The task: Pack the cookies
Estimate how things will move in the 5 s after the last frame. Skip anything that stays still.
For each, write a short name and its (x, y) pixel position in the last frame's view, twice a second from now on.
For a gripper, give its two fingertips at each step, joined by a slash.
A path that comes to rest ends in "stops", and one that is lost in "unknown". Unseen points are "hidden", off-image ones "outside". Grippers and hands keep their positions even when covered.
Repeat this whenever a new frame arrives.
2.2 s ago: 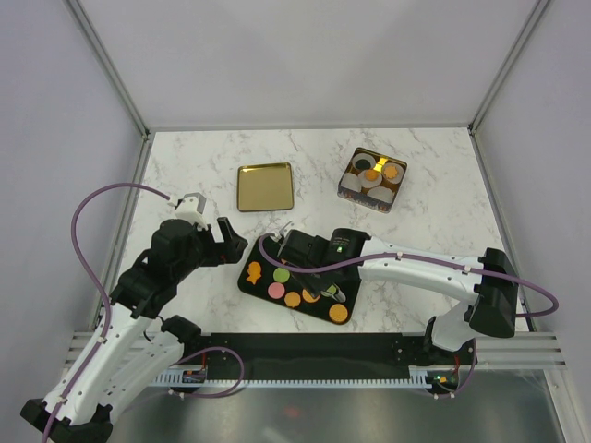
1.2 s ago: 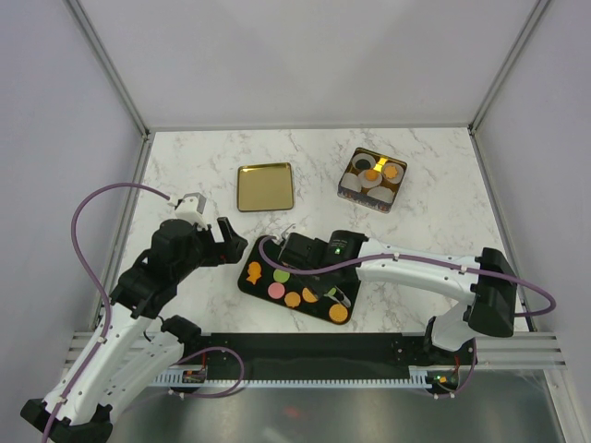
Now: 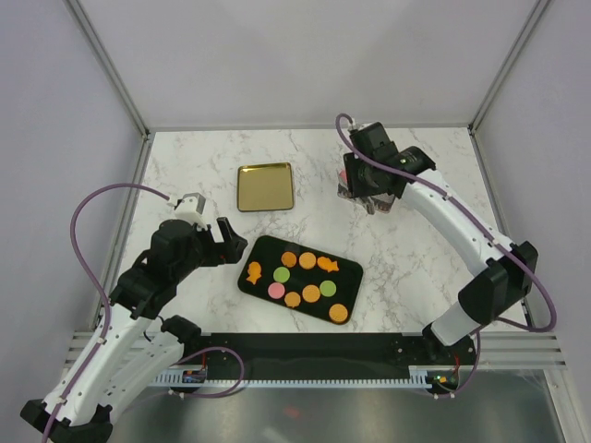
metal tongs: (356, 194) (363, 188) (361, 190) (359, 191) (358, 191) (344, 213) (327, 244) (314, 283) (309, 284) (306, 285) (304, 285)
robot's right gripper: (351, 192)/(365, 190) (356, 183)/(369, 183) (354, 187)/(368, 187) (352, 186)/(367, 186) (352, 186)/(367, 186) (357, 187)/(373, 186) (321, 255)/(335, 248) (308, 289)/(321, 279) (301, 288)/(315, 278) (298, 288)/(311, 279) (294, 287)/(308, 278)

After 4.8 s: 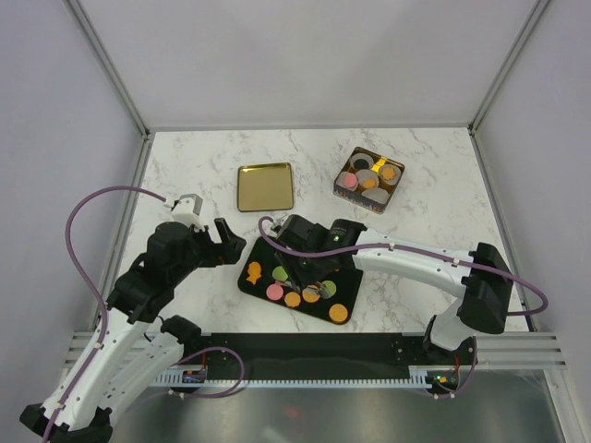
metal tongs: (304, 285) (304, 285) (305, 285) (305, 282) (311, 264) (344, 217) (385, 190) (389, 201) (391, 205) (391, 208) (394, 199)
round green cookie: (280, 273) (280, 273) (281, 273) (281, 272) (287, 254) (324, 206) (375, 180) (381, 186) (383, 189) (381, 192) (379, 195)
robot's right gripper: (294, 287)/(308, 278) (295, 287)/(308, 278) (297, 286)/(310, 278) (300, 282)/(309, 276) (306, 265)/(316, 260) (345, 209)/(356, 207) (382, 191)/(393, 192) (385, 201)/(396, 203) (386, 203)/(398, 204) (384, 208)/(397, 210) (383, 209)/(398, 211)

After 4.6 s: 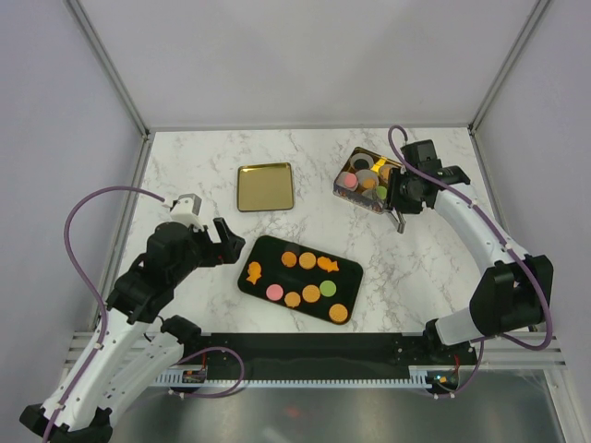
Santa tin lid with gold underside: (265, 186) (265, 186) (265, 186) (265, 186) (265, 186) (265, 186) (265, 186) (265, 186) (264, 184) (265, 175) (273, 167)
metal tongs: (391, 209) (394, 198) (401, 192) (421, 207) (432, 217) stops
robot's left gripper: (213, 241)/(243, 239) (213, 241)/(242, 239) (214, 242)/(244, 240) (218, 243)/(247, 242) (218, 243)/(248, 243) (221, 245)/(250, 243) (233, 219)/(261, 213) (230, 195)/(246, 188) (232, 194)/(237, 192) (238, 189)/(238, 189) (246, 175)/(246, 175)
robot's right gripper: (384, 209)/(397, 211) (383, 209)/(398, 211) (406, 176)/(421, 181) (431, 198)/(444, 206) (421, 220)/(438, 231) (419, 223)/(442, 238) (368, 176)/(395, 183) (333, 173)/(357, 175) (327, 179)/(349, 181) (310, 178)/(330, 179) (297, 162)/(315, 163)

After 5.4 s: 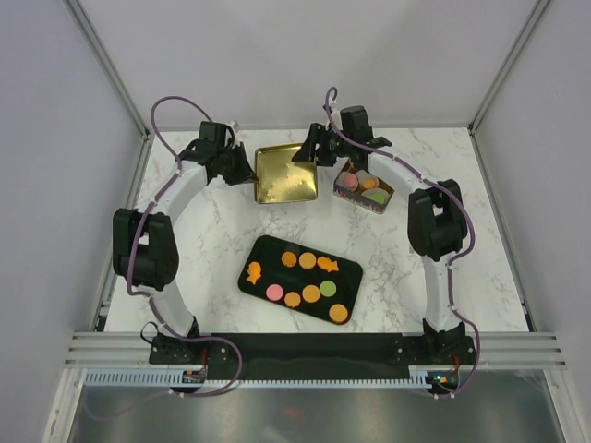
Santa tin lid with gold underside: (285, 173) (293, 166) (303, 156) (308, 151) (305, 158) (304, 156) (306, 152) (313, 143) (325, 157) (337, 168) (336, 168)
round green cookie: (377, 197) (377, 197) (377, 197) (377, 197) (377, 197) (377, 197) (377, 197) (377, 197) (377, 197) (377, 197) (358, 204)
robot's left gripper: (256, 179)/(256, 179) (253, 180)/(268, 177) (280, 167)/(307, 187) (294, 167)/(312, 190) (308, 158)/(317, 175) (314, 165)/(315, 167) (313, 160)/(315, 163) (316, 145)/(318, 148) (323, 147)/(325, 147) (334, 159)/(336, 158) (332, 158)/(333, 157)
robot's right gripper: (294, 160)/(306, 163) (306, 158)/(307, 160) (323, 144)/(325, 146) (324, 145)/(325, 147) (321, 152)/(323, 154) (321, 150)/(323, 152) (323, 141)/(340, 152) (382, 109)/(403, 122) (394, 146)/(406, 154) (398, 152)/(404, 155) (395, 179)/(397, 180)

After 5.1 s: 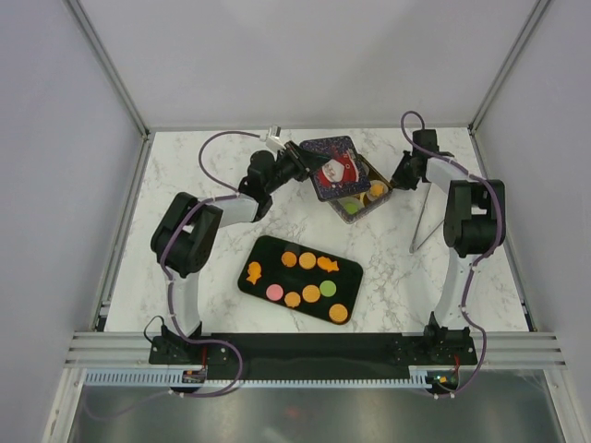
square cookie tin: (356, 188) (338, 193) (337, 193) (337, 193) (337, 193) (337, 193) (337, 193) (337, 193) (333, 195) stops
Santa tin lid with gold underside: (335, 168) (326, 177) (326, 182) (329, 181) (337, 179) (339, 182) (339, 184) (338, 185) (334, 186) stops
round green cookie: (351, 207) (324, 209) (322, 209) (322, 209) (322, 209) (322, 209) (322, 209) (322, 209) hidden hidden hidden
robot's left gripper: (329, 158)/(330, 157) (318, 166)/(319, 165) (318, 171)/(319, 169) (321, 170)/(321, 168) (331, 170)/(331, 168) (332, 173)/(332, 170) (331, 174)/(333, 170) (327, 178)/(329, 171) (321, 179)/(323, 172) (318, 184)/(322, 177) (314, 183)/(318, 176)
robot's right gripper: (391, 185)/(392, 186) (370, 194)/(372, 195) (372, 178)/(385, 186) (357, 170)/(373, 178) (355, 172)/(373, 181) (353, 170)/(368, 180) (351, 176)/(365, 186) stops

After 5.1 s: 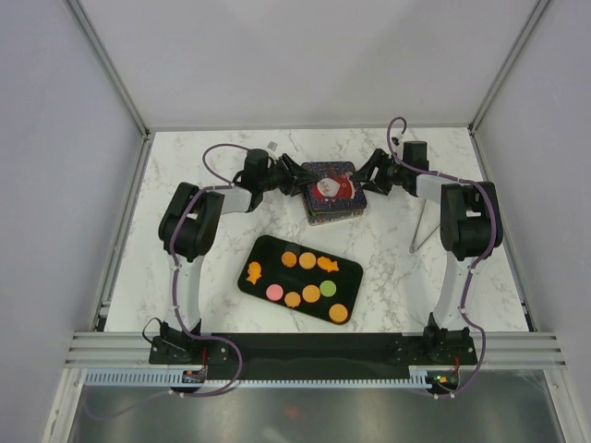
Santa tin lid with gold underside: (333, 187) (331, 188) (328, 189) (327, 190) (326, 190) (324, 191) stops
robot's left gripper: (313, 184)/(317, 177) (307, 185)/(311, 178) (301, 189)/(306, 182) (295, 189)/(301, 182) (293, 193)/(299, 186) (295, 194)/(301, 187) (294, 197)/(301, 190) (294, 198)/(301, 191) (294, 198)/(300, 192) (294, 198)/(301, 191) (290, 196)/(300, 187)
robot's right gripper: (351, 179)/(363, 187) (349, 179)/(361, 187) (345, 180)/(358, 186) (345, 180)/(358, 186) (344, 180)/(358, 186) (341, 180)/(356, 185) (335, 182)/(352, 185) (331, 183)/(349, 185) (329, 184)/(348, 184) stops

